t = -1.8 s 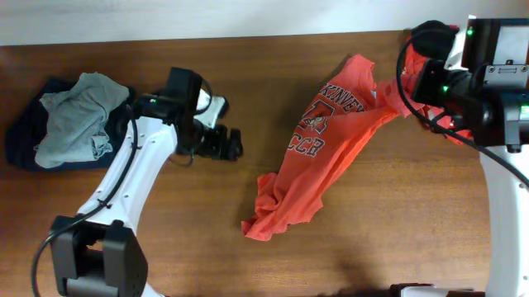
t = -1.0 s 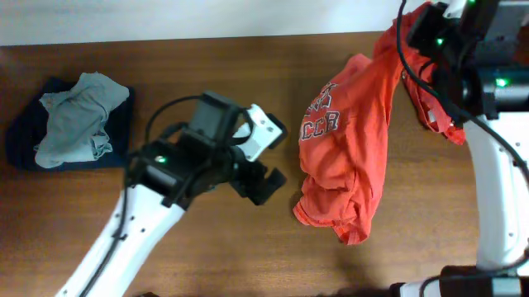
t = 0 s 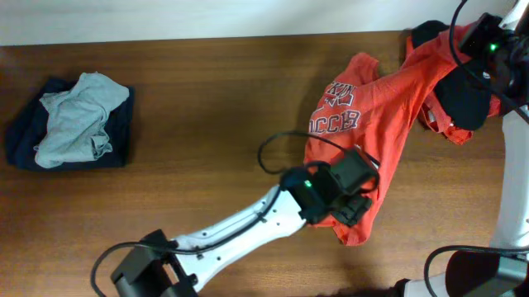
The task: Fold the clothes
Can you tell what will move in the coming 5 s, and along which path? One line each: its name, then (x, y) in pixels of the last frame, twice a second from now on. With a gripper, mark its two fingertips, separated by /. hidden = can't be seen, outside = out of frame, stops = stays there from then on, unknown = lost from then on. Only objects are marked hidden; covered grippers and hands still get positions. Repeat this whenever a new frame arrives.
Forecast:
red soccer t-shirt: (370, 128) (370, 128) (370, 128) (370, 128) (370, 128) (371, 124) (371, 113) (331, 90) (308, 80) (293, 101) (281, 157)
robot's left gripper: (334, 183)/(362, 205) (349, 194)/(368, 210) (362, 202)/(377, 218) (358, 214)/(373, 231) (359, 212)/(372, 228) (349, 207)/(349, 207) (289, 131)/(289, 131) (172, 66)/(172, 66) (156, 41)/(156, 41) (98, 47)/(98, 47) (82, 94)/(82, 94)
robot's right gripper: (478, 28)/(479, 28) (477, 29)/(477, 29) (476, 32)/(476, 32) (476, 32)/(476, 32) (477, 32)/(477, 33) (480, 34)/(480, 34) (486, 44)/(486, 44) (464, 62)/(464, 62) (514, 36)/(514, 36) outside outside

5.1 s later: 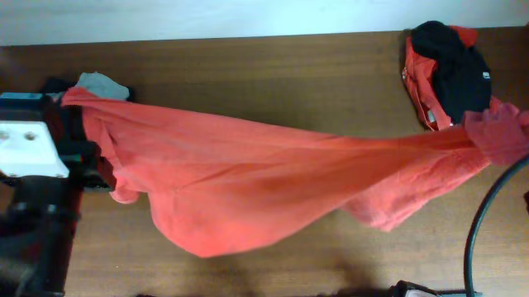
red soccer t-shirt: (279, 169) (304, 139) (288, 130) (271, 122) (266, 117) (278, 118) (285, 121) (284, 128) (283, 136) (278, 139) (271, 139)
robot's left gripper: (89, 98)/(89, 98) (133, 61)/(133, 61) (145, 36)/(145, 36) (163, 56)/(163, 56) (158, 52)/(158, 52) (104, 28)/(104, 28) (40, 115)/(40, 115) (42, 129)/(42, 129) (120, 57)/(120, 57) (154, 54)/(154, 54) (153, 61)/(186, 60)
robot's right gripper: outside (517, 64)/(517, 64) (427, 28)/(427, 28) (393, 46)/(393, 46) (401, 41)/(401, 41) (472, 42)/(473, 42) outside outside (484, 66)/(485, 66) (414, 44)/(415, 44) (382, 39)/(403, 42)

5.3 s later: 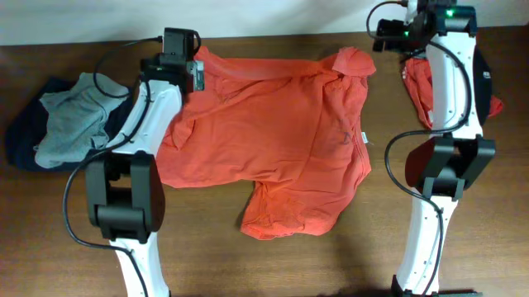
robot's left gripper: (150, 72)/(188, 73) (118, 57)/(171, 54) (117, 123)/(167, 109) (123, 162)/(164, 141) (143, 185)/(172, 161) (149, 193)/(169, 169) (151, 175)/(157, 166) (156, 170)/(156, 170) (157, 169)/(157, 169) (159, 169)/(159, 169) (149, 148)/(149, 148)
robot's right gripper: (376, 43)/(412, 50) (398, 46)/(442, 58) (399, 73)/(445, 87) (373, 121)/(412, 135) (358, 158)/(389, 174) (358, 158)/(387, 173) (358, 160)/(386, 175) (373, 163)/(398, 179) (343, 182)/(365, 195) (345, 188)/(346, 188) (387, 152)/(387, 152)

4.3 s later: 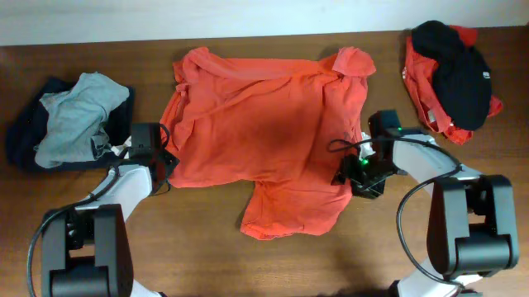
red soccer t-shirt: (266, 139) (270, 133) (273, 128) (277, 122) (277, 82) (277, 64) (293, 54) (310, 88) (297, 125) (300, 139) (298, 142)
robot's left gripper: (158, 168)/(158, 168) (157, 169)/(157, 169) (139, 131)/(139, 131) (105, 81)/(105, 81) outside outside outside (130, 74)/(130, 74) (125, 124)/(125, 124) (126, 139)/(126, 139) (126, 148)/(126, 148)
robot's right gripper: (333, 183)/(350, 192) (366, 178)/(367, 178) (401, 126)/(401, 126) (427, 82)/(428, 82) outside outside outside (428, 65)/(428, 65) (419, 101)/(419, 101) (427, 136)/(427, 136) (422, 152)/(422, 152)

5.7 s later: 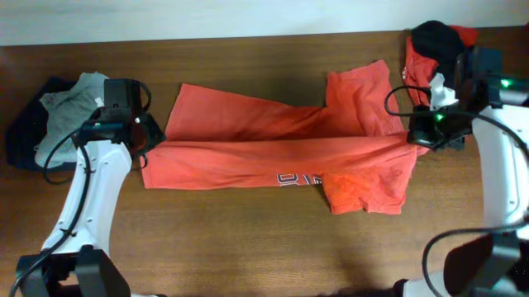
robot's left gripper: (142, 138)/(142, 138) (146, 140)/(146, 140) (152, 152)/(152, 152) (141, 148)/(141, 148) (139, 149)/(139, 149) (139, 149)/(139, 149) (139, 144)/(139, 144) (139, 144)/(139, 144) (139, 144)/(139, 144) (138, 143)/(138, 143) (128, 152)/(128, 152)
robot's right gripper: (409, 138)/(409, 138) (401, 139)/(401, 139) (400, 145)/(400, 145) (409, 153)/(410, 153) (408, 136)/(408, 136) (392, 143)/(412, 150) (385, 172)/(402, 178) (386, 178)/(402, 183) (391, 187)/(392, 187) (406, 165)/(406, 166) (424, 171)/(424, 171)

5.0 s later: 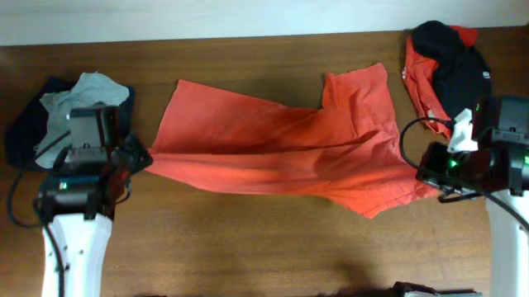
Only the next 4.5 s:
red soccer t-shirt: (298, 145) (293, 156) (293, 161) (296, 161) (291, 163) stops
robot's left gripper: (128, 152)/(128, 152) (123, 159)/(123, 159) (128, 172)/(128, 172) (137, 154)/(137, 154) (144, 150)/(144, 150) (150, 152)/(150, 152) (141, 152)/(158, 145) (142, 121)/(165, 114) (148, 95)/(171, 90) (154, 96)/(176, 92)
robot's right gripper: (424, 171)/(424, 171) (454, 173)/(454, 173) (457, 179)/(457, 179) (441, 163)/(441, 163) (426, 156)/(426, 157) (416, 155)/(416, 155) (400, 151)/(420, 158) (386, 120)/(420, 128) (370, 81)/(405, 83) (360, 82)/(393, 81)

